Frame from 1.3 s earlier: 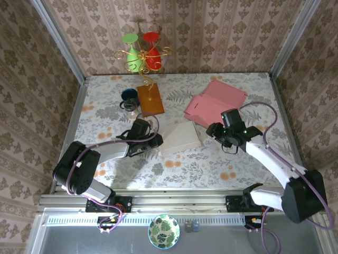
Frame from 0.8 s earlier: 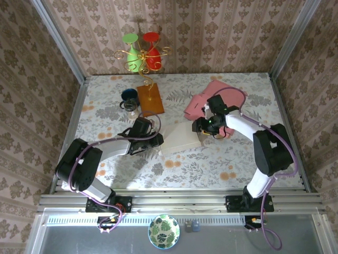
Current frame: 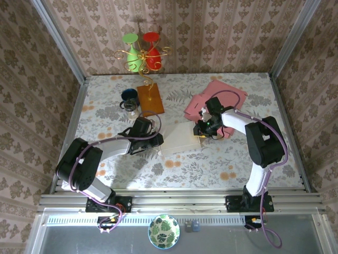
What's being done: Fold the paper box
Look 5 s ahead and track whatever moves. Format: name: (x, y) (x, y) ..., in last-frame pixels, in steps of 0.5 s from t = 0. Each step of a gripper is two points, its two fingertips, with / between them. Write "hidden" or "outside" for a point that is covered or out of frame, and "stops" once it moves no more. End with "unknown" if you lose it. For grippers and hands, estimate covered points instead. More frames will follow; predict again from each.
robot's right gripper: (195, 135)/(198, 136) (197, 141)/(200, 142) (197, 144)/(203, 145) (197, 144)/(199, 144) (197, 143)/(201, 144) (198, 141)/(203, 142) (199, 143)/(204, 145) (197, 143)/(204, 146) (196, 144)/(203, 147) (192, 140)/(198, 144) (189, 137)/(193, 141)

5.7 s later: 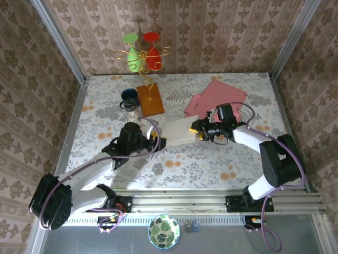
white paper box: (179, 132) (183, 132) (187, 139) (191, 141) (196, 145) (196, 143) (195, 143) (190, 144) (188, 145) (186, 146) (186, 147)
robot's left gripper: (158, 134)/(166, 139) (161, 134)/(168, 146) (165, 134)/(170, 149) (170, 138)/(174, 153) (175, 135)/(177, 147) (179, 138)/(180, 145) (179, 140)/(180, 146) (174, 142)/(175, 148) (170, 142)/(171, 148) stops
robot's right gripper: (190, 129)/(193, 134) (194, 128)/(196, 133) (199, 136)/(200, 142) (200, 138)/(201, 144) (204, 144)/(205, 150) (208, 139)/(208, 149) (213, 133)/(214, 144) (220, 129)/(224, 132) (209, 137)/(216, 135) (208, 139)/(213, 137) (208, 139)/(211, 137)

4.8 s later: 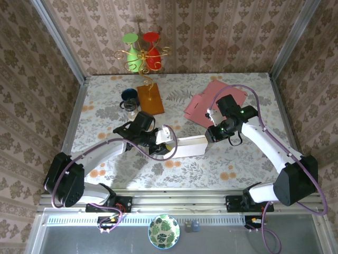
robot's left gripper: (170, 144)/(171, 149) (170, 144)/(171, 150) (171, 144)/(171, 149) (171, 144)/(171, 149) (171, 143)/(172, 148) (171, 143)/(172, 148) (171, 143)/(172, 147) (171, 141)/(172, 147) (166, 135)/(171, 144) (155, 124)/(161, 127) (158, 139)/(163, 142)

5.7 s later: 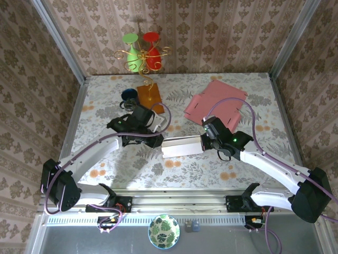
robot's left gripper: (159, 140)/(161, 141) (161, 140)/(161, 140) (163, 142)/(163, 142) (163, 143)/(163, 143) (163, 144)/(163, 144) (163, 145)/(163, 145) (163, 149)/(163, 149) (157, 142)/(162, 140) (153, 141)/(160, 134) (160, 149)/(163, 137) (162, 149)/(164, 140)

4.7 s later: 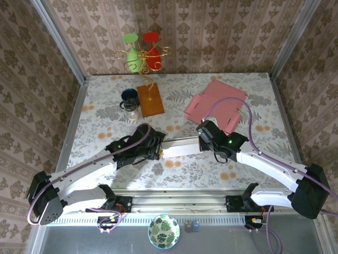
robot's right gripper: (205, 138)/(206, 138) (205, 138)/(206, 138) (205, 138)/(206, 138) (202, 140)/(208, 140) (207, 131)/(216, 137) (204, 135)/(208, 145) (204, 136)/(205, 142) (205, 139)/(206, 143) stops

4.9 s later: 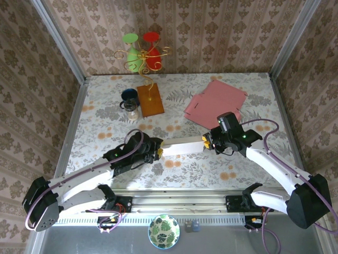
white paper box: (182, 146) (182, 146) (182, 146) (182, 146) (182, 147) (183, 147) (183, 148) (183, 148) (183, 148) (158, 143) (133, 144)
robot's left gripper: (162, 149)/(163, 143) (162, 150)/(162, 145) (162, 149)/(162, 144) (162, 149)/(163, 144) (161, 148)/(162, 143) (160, 152)/(162, 148) (156, 163)/(158, 158) (162, 130)/(167, 128) (160, 126)/(166, 126) (147, 128)/(153, 127) (137, 131)/(142, 130)
robot's right gripper: (204, 140)/(205, 143) (204, 140)/(205, 144) (204, 140)/(206, 145) (204, 140)/(206, 146) (204, 141)/(206, 145) (203, 152)/(205, 155) (200, 158)/(203, 161) (202, 149)/(211, 154) (198, 150)/(205, 153) (173, 144)/(179, 144) (148, 143)/(154, 143)

